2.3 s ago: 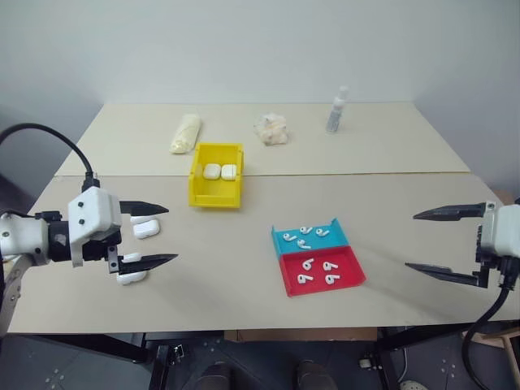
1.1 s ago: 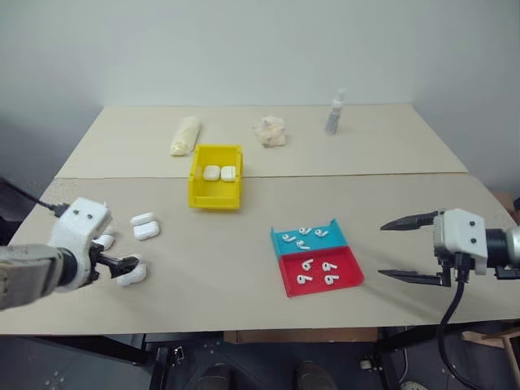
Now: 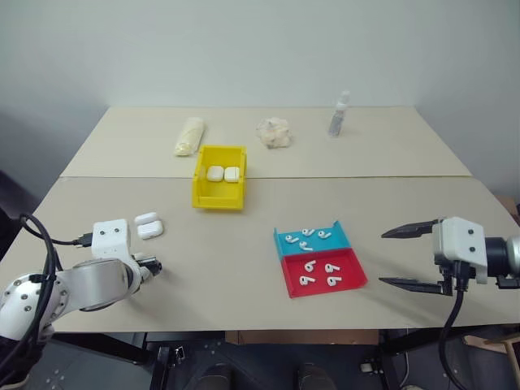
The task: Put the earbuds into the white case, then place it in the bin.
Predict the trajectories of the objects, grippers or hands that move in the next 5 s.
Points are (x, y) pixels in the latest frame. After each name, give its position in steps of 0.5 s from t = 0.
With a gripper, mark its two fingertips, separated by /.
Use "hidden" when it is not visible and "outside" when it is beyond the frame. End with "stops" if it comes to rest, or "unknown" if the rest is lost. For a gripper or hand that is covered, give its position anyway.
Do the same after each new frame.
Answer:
white earbud case: (132, 269) (132, 269) (134, 269) (140, 244) (162, 201) (204, 198) (230, 223) (234, 231) stops
left gripper: (110, 270)/(154, 267) (113, 271)/(154, 268) (120, 273)/(151, 269) (126, 251)/(155, 250) (149, 205)/(179, 213) (194, 196)/(221, 215) (221, 217)/(246, 242) (226, 223)/(250, 250) stops
right gripper: (381, 236)/(378, 279) (382, 236)/(378, 278) (381, 238)/(377, 281) (381, 235)/(376, 278) (379, 228)/(374, 272) (368, 226)/(368, 273) (341, 239)/(355, 287) (328, 257)/(339, 289) (327, 264)/(336, 289) (326, 267)/(334, 289) (326, 269)/(333, 288)

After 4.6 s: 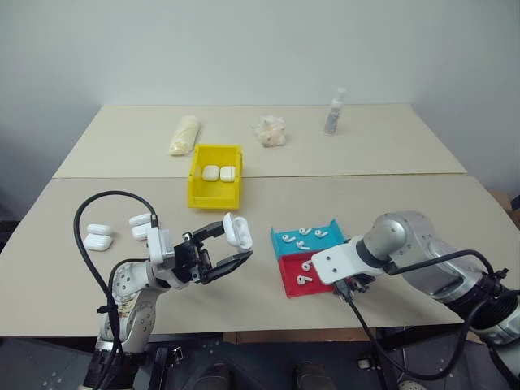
white earbud case: (237, 232) (237, 233) (237, 234) (237, 234) (237, 235) (238, 235) (242, 231) (256, 222) (268, 216) stops
white earbud: hidden hidden (331, 279) hidden hidden hidden hidden (319, 169) (296, 186) (282, 198) (279, 199)
left gripper: (229, 224)/(253, 251) (229, 225)/(253, 252) (229, 226)/(253, 253) (229, 226)/(253, 253) (230, 226)/(253, 254) (230, 227)/(253, 254) (234, 223)/(257, 252) (248, 212)/(271, 246) (260, 205)/(284, 243) stops
right gripper: (326, 268)/(334, 289) (326, 269)/(333, 288) (327, 270)/(332, 287) (327, 272)/(332, 286) (327, 274)/(331, 284) (327, 274)/(330, 283) (325, 241)/(326, 252) (314, 161)/(311, 178) (289, 177)/(287, 196) (277, 189)/(276, 208) (273, 191)/(273, 209)

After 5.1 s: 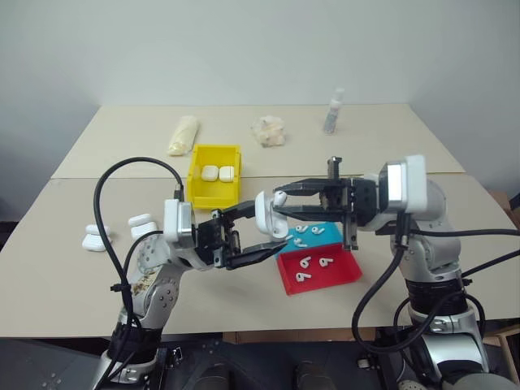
white earbud case: (271, 215) (272, 219) (251, 224) (230, 231) (228, 237) (228, 240) stops
white earbud: (279, 199) (277, 207) (255, 214) (234, 223) (231, 229) (231, 231) stops
left gripper: (263, 206)/(288, 243) (264, 208)/(288, 245) (244, 215)/(264, 248) (224, 223)/(243, 252) (222, 229)/(242, 257) (222, 232)/(242, 259) stops
right gripper: (273, 191)/(272, 209) (273, 188)/(273, 214) (302, 180)/(301, 203) (315, 199)/(319, 216) (311, 214)/(319, 228) (308, 221)/(316, 234) (305, 223)/(313, 235) stops

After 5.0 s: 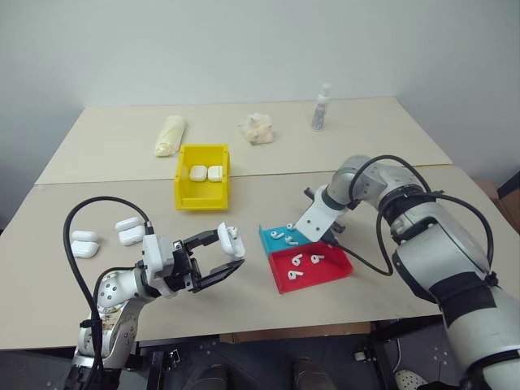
white earbud case: (231, 241) (231, 241) (237, 231) (254, 213) (273, 206) (288, 201) (288, 201) (288, 201) (285, 203) (310, 208) (306, 212)
white earbud: (233, 232) (233, 232) (239, 222) (256, 204) (276, 197) (292, 192) (292, 191) (292, 192) (289, 196) hidden hidden
white earbud: hidden hidden hidden (301, 184) (303, 184) (302, 189) (297, 198) (296, 204) (292, 211) hidden hidden
left gripper: (224, 233)/(245, 260) (224, 233)/(245, 260) (230, 223)/(251, 251) (246, 206)/(269, 236) (265, 200)/(289, 232) (280, 194)/(304, 229) (280, 194)/(304, 230) (279, 195)/(303, 230) (277, 197)/(300, 230) (298, 197)/(321, 226) (294, 202)/(317, 232)
right gripper: (305, 225)/(310, 233) (305, 225)/(310, 233) (302, 206)/(305, 215) (299, 178)/(298, 190) (304, 178)/(298, 192) (305, 184)/(296, 199) (301, 192)/(291, 207) (303, 195)/(295, 214) (310, 195)/(305, 222) (276, 197)/(275, 202) (275, 203)/(275, 207)

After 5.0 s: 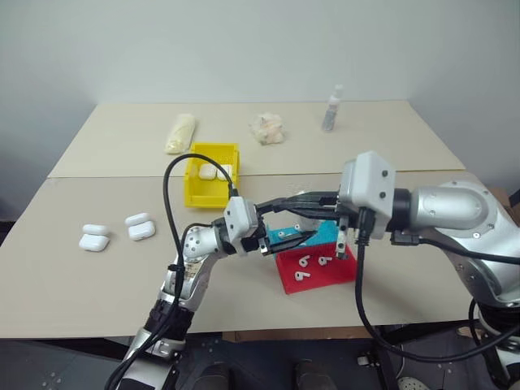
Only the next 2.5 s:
white earbud case: (306, 212) (279, 204) (247, 194) (214, 184) (215, 186) (215, 188)
left gripper: (294, 202)/(317, 232) (268, 195)/(289, 218) (237, 188)/(258, 201) (206, 180)/(227, 184) (216, 189)/(232, 211) (209, 210)/(219, 243)
right gripper: (275, 203)/(275, 207) (298, 196)/(298, 200) (317, 190)/(316, 193) (336, 184)/(335, 187) (357, 220)/(356, 223) (385, 251)/(384, 253)

